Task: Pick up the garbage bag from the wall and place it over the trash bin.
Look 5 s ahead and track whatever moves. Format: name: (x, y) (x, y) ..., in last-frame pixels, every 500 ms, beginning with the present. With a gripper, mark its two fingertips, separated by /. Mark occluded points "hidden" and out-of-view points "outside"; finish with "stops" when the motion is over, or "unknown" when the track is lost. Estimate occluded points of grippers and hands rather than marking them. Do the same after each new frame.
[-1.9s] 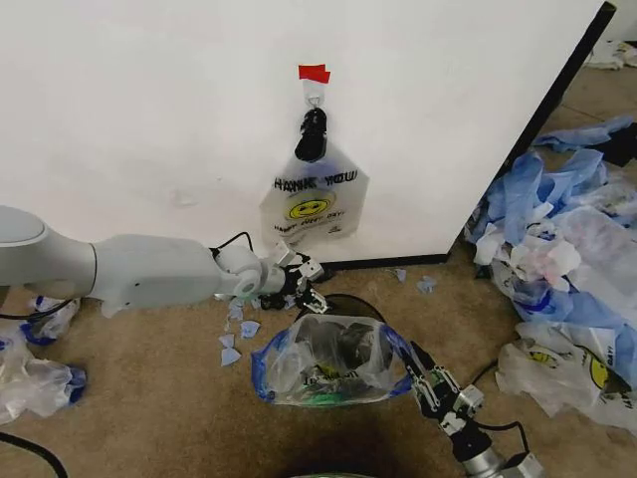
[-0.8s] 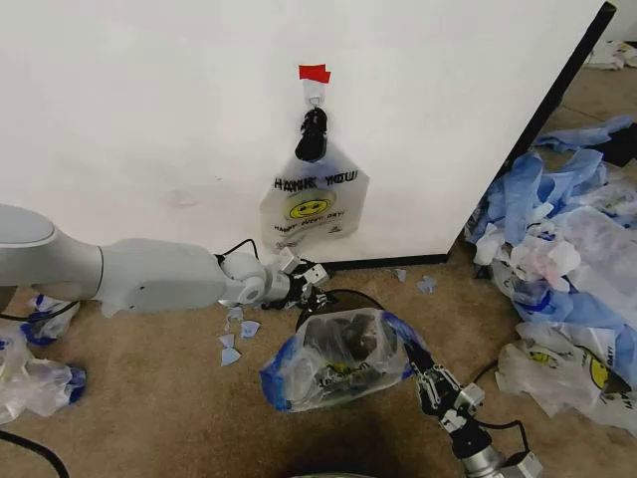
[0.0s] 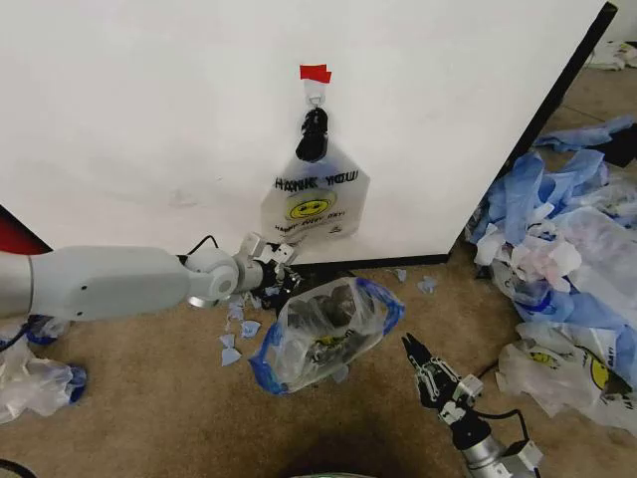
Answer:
clear smiley plastic bag with blue handles: (325, 335) (335, 330) (325, 329) (310, 327) (298, 336) (304, 342) (305, 351) (303, 358) (302, 363) stops
round black trash bin: (328, 322) (327, 317) (315, 320) (298, 321) (284, 328) (292, 333) (292, 338) (292, 342) stops
robot's left gripper: (310, 277)/(310, 277) (305, 282)/(306, 282) (280, 291)/(280, 291) (259, 294)/(259, 294) (246, 306)/(246, 306) (253, 317)/(253, 317) (254, 322)/(254, 322) (253, 329)/(259, 326) (243, 332)/(269, 323) (209, 312)/(244, 307) (203, 306)/(238, 304)
robot's right gripper: (409, 339)/(406, 340) (408, 337)/(405, 339) (407, 338)/(404, 340) (406, 338)/(404, 339) (403, 338)/(401, 339) (405, 336)/(403, 338) (406, 336)/(404, 337) (406, 335)/(404, 337) (405, 334)/(403, 336) (401, 321)/(398, 322) (393, 311)/(372, 313)

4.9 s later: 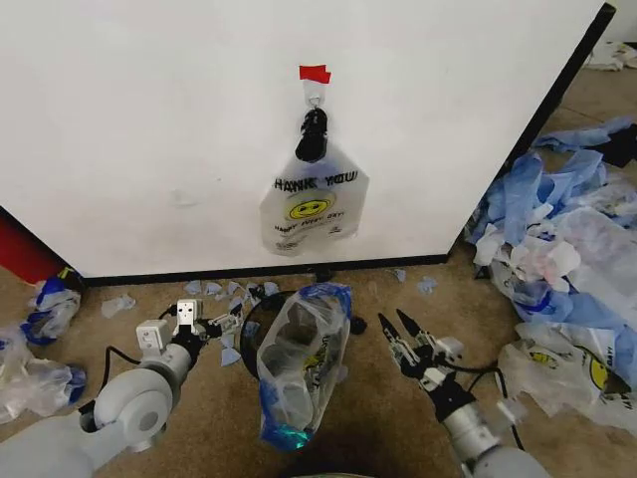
robot's left gripper: (204, 306)/(239, 304) (199, 311)/(235, 309) (195, 322)/(231, 319) (194, 324)/(228, 322) (194, 329)/(228, 326) (195, 332)/(229, 329) (195, 334)/(229, 332) (195, 336)/(229, 334) (195, 336)/(229, 334) (200, 322)/(236, 322) (225, 317)/(262, 320)
robot's right gripper: (397, 313)/(382, 316) (378, 308)/(343, 305) (354, 316)/(315, 310) (352, 332)/(312, 327) (350, 340)/(310, 335) (351, 346)/(312, 342) (352, 349)/(318, 344) (343, 349)/(329, 347) (333, 346)/(333, 346) (335, 340)/(335, 340) (341, 334)/(340, 334)

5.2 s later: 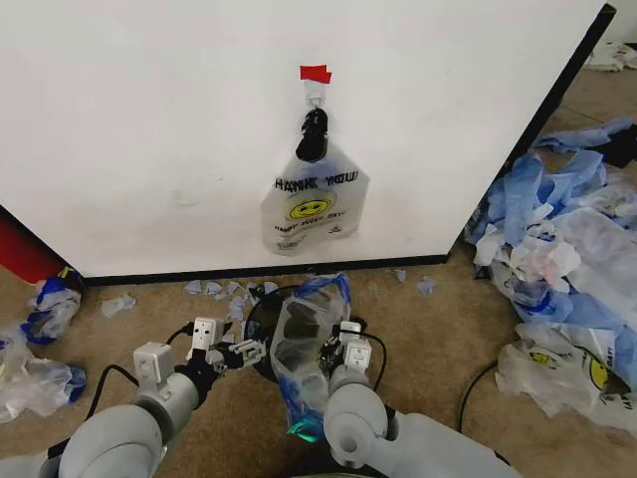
clear smiley plastic bag with blue handles: (310, 354) (304, 352) (296, 354) (290, 353) (288, 352) (288, 351) (288, 350) (283, 348) (281, 349) stops
round black trash bin: (296, 341) (291, 339) (283, 343) stops
robot's left gripper: (233, 323)/(270, 327) (234, 333)/(270, 336) (235, 327)/(271, 329) (239, 323)/(273, 324) (241, 320)/(271, 320) (250, 326)/(260, 326) (249, 325)/(250, 325) (238, 322)/(238, 322) (234, 317)/(234, 317) (226, 315)/(226, 315) (215, 315)/(216, 315)
robot's right gripper: (341, 331)/(340, 331) (336, 327)/(336, 327) (326, 327)/(326, 327) (321, 326)/(321, 326) (319, 324)/(319, 324) (320, 324)/(320, 324) (322, 323)/(322, 323) (320, 320)/(320, 320) (326, 324)/(325, 323) stops

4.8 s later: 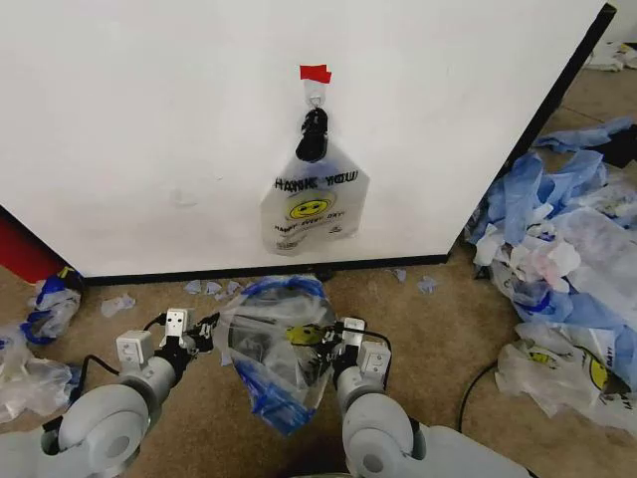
clear smiley plastic bag with blue handles: (278, 350) (276, 350) (277, 350) (280, 351) (278, 352) (271, 354) (263, 357) (254, 359) (250, 360) stops
round black trash bin: (281, 340) (280, 341) (281, 341) (285, 343) (282, 344) (277, 347) (270, 350) (262, 353) (258, 353) (257, 353) (250, 353)
robot's left gripper: (218, 314)/(218, 314) (217, 320)/(217, 320) (215, 311)/(228, 311) (202, 302)/(237, 306) (222, 297)/(260, 308) (222, 285)/(253, 311) (221, 283)/(250, 308) (218, 284)/(243, 304) (220, 284)/(237, 297) (228, 293)/(228, 293) (220, 283)/(221, 283)
robot's right gripper: (329, 322)/(329, 322) (327, 322)/(327, 322) (327, 323)/(327, 323) (331, 325)/(330, 325) (328, 324)/(328, 324) (324, 324)/(324, 324) (315, 327)/(314, 327) (308, 327)/(307, 327) (306, 328)/(305, 328) (305, 327)/(305, 327) (298, 327)/(298, 327)

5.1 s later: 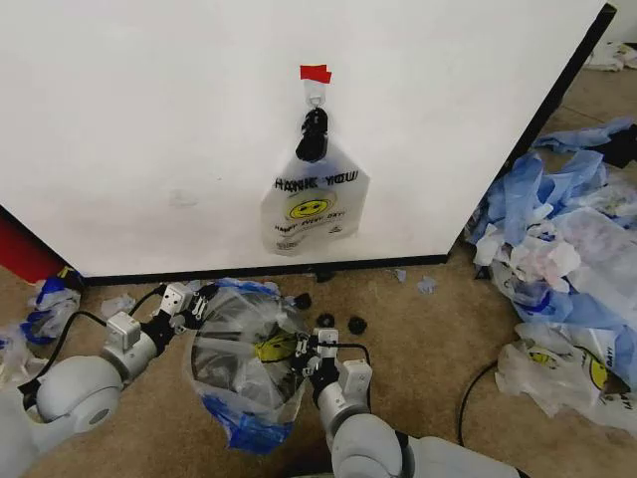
clear smiley plastic bag with blue handles: (247, 362) (248, 362) (251, 356) (251, 354) (252, 356) (255, 362) (257, 363) (260, 364) (264, 359) (272, 348) (288, 323)
round black trash bin: (249, 354) (249, 348) (252, 342) (253, 340) (253, 342) (255, 350) (258, 351) (261, 353) (265, 350) (273, 339) (290, 315)
robot's left gripper: (218, 283)/(218, 283) (217, 293)/(217, 293) (221, 302)/(221, 302) (215, 296)/(216, 296) (204, 282)/(223, 292) (192, 287)/(225, 304) (186, 279)/(219, 297) (179, 278)/(212, 297) (180, 275)/(213, 295) (183, 264)/(217, 284) (206, 273)/(242, 287)
robot's right gripper: (297, 327)/(297, 327) (297, 318)/(297, 318) (300, 310)/(300, 310) (301, 310)/(301, 310) (301, 314)/(301, 314) (302, 319)/(302, 319) (304, 326)/(304, 326) (309, 326)/(309, 326) (312, 322)/(312, 322) (320, 314)/(319, 314) (338, 296)/(337, 296)

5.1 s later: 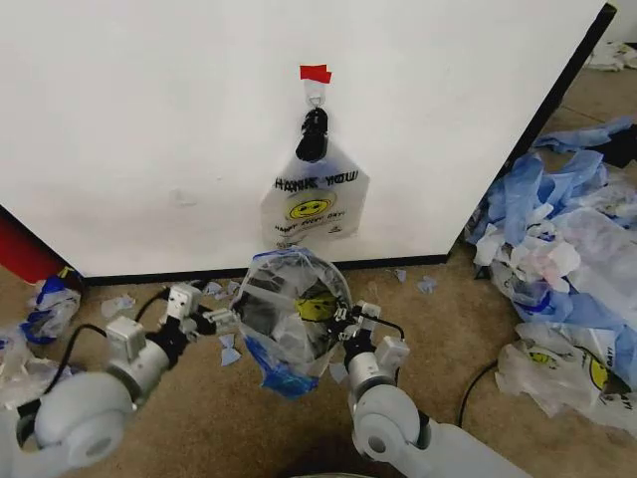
clear smiley plastic bag with blue handles: (292, 319) (298, 308) (304, 298) (302, 298) (300, 299) (297, 299) (293, 303) (289, 307) (287, 309) stops
round black trash bin: (294, 310) (299, 299) (305, 289) (303, 289) (301, 290) (298, 290) (294, 296) (290, 301) (288, 304) stops
robot's left gripper: (215, 285)/(251, 297) (235, 328)/(270, 335) (261, 351)/(291, 346) (257, 349)/(284, 344) (267, 348)/(280, 345) (269, 348)/(269, 348) (262, 354)/(263, 354) (254, 365)/(254, 365) (248, 368)/(248, 368) (245, 376)/(245, 376) (242, 382)/(242, 382)
robot's right gripper: (340, 294)/(340, 294) (351, 284)/(351, 284) (350, 277)/(350, 277) (346, 279)/(346, 278) (346, 279)/(346, 279) (345, 279)/(345, 279) (340, 288)/(340, 288) (335, 294)/(335, 294) (334, 297)/(334, 297) stops

